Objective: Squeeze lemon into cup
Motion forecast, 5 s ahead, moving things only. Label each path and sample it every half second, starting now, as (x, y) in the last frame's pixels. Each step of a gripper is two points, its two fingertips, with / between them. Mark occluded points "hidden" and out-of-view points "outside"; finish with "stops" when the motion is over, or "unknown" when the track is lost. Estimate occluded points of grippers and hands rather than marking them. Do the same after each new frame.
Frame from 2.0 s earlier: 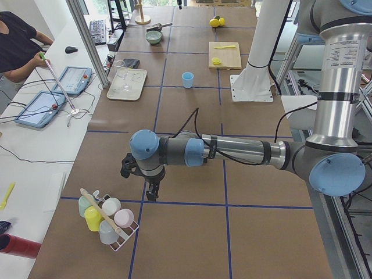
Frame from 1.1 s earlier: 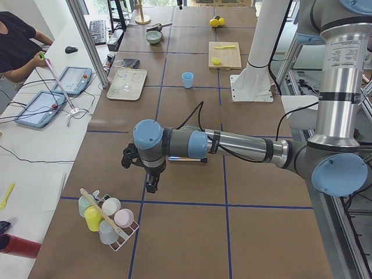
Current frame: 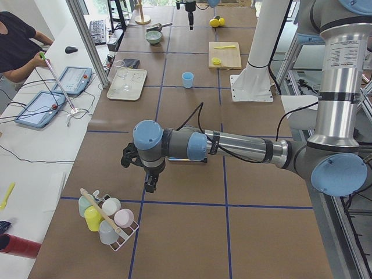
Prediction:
yellow lemon slice: (216, 60) (216, 60) (216, 60) (216, 60) (216, 60) (216, 60) (216, 60) (215, 59) (213, 58) (210, 57) (206, 57)
robot's right gripper: (194, 37)/(193, 33) (209, 55)/(209, 49) (215, 63)/(215, 57) (216, 66)/(216, 59) (216, 67)/(216, 60) (216, 67)/(215, 62) (215, 66)/(215, 61) (215, 64)/(214, 60) (213, 62)/(213, 59) (211, 60)/(211, 57) (208, 59)/(208, 56)

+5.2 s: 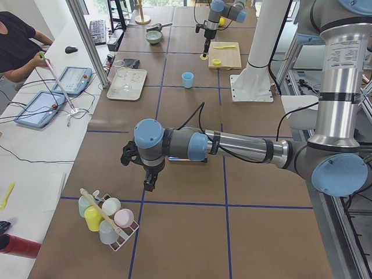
yellow lemon slice: (204, 57) (194, 63) (184, 69) (187, 74) hidden hidden hidden hidden hidden hidden hidden
robot's left gripper: (153, 187)/(160, 167) (152, 187)/(160, 167) (152, 187)/(160, 167) (152, 187)/(160, 167) (152, 187)/(160, 167) (151, 187)/(159, 167) (151, 178)/(161, 161) (162, 165)/(166, 148) (175, 163)/(176, 149) (177, 166)/(179, 153) (179, 165)/(180, 155)
robot's right gripper: (204, 59)/(204, 57) (190, 65)/(191, 63) (183, 72)/(185, 70) (186, 75)/(188, 72) (187, 76)/(189, 73) (187, 75)/(190, 70) (186, 63)/(189, 59) (182, 50)/(184, 44) (182, 45)/(183, 40) stops

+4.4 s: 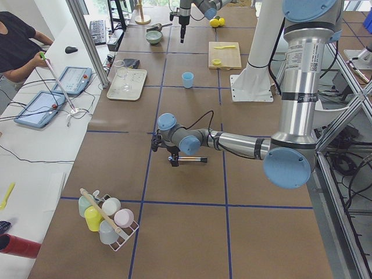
metal muddler with black tip: (188, 159) (186, 155) (185, 150) (184, 146) (180, 116) (176, 83) (174, 60) (177, 55) (181, 61) (182, 64) (183, 67)
robot's left gripper: (176, 166)/(178, 152) (179, 165)/(180, 154) (178, 163)/(179, 159) (174, 145)/(175, 141) (171, 109)/(174, 105) (170, 73)/(173, 70) (168, 54)/(171, 51) (170, 51)/(172, 49) (176, 56)/(178, 54) (179, 59)/(181, 57) (178, 63)/(181, 61)
robot's right gripper: (182, 45)/(183, 40) (182, 45)/(183, 40) (182, 45)/(183, 40) (182, 45)/(183, 40) (183, 41)/(184, 37) (183, 35)/(183, 31) (182, 31)/(183, 27) stops

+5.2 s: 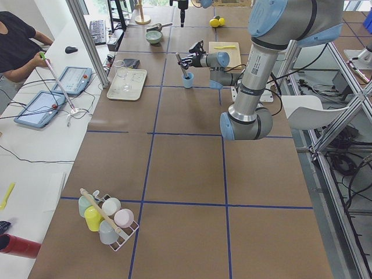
metal muddler with black tip: (183, 68) (183, 69) (181, 62) (178, 54) (173, 54) (167, 72) (172, 99) (176, 127) (180, 144) (182, 157) (183, 160)
robot's left gripper: (178, 64)/(180, 61) (178, 65)/(181, 62) (179, 63)/(181, 61) (177, 49)/(179, 47) (169, 46)/(172, 44) (160, 69)/(162, 67) (154, 100)/(157, 97) (165, 128)/(167, 124) (171, 149)/(172, 145) (173, 161)/(174, 157) (175, 165)/(176, 161)

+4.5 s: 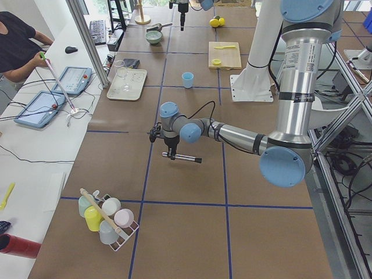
metal muddler with black tip: (182, 158) (183, 160) (184, 163) (185, 166) (185, 166) (185, 166) (185, 164) (185, 162) (185, 162) hidden hidden
robot's left gripper: (174, 161)/(174, 157) (175, 165)/(176, 161) (176, 167)/(177, 163) (176, 169)/(177, 165) (176, 170)/(177, 166) (176, 170)/(177, 167) (173, 165)/(174, 159) (156, 154)/(160, 143) (147, 162)/(155, 146) (148, 184)/(158, 166) (161, 192)/(169, 172)
robot's right gripper: (182, 33)/(182, 29) (182, 33)/(182, 29) (182, 33)/(182, 29) (182, 33)/(182, 29) (182, 33)/(182, 29) (182, 34)/(182, 29) (182, 34)/(182, 30) (182, 35)/(183, 31) (183, 29)/(182, 24) (185, 19)/(184, 15) (186, 15)/(185, 11)

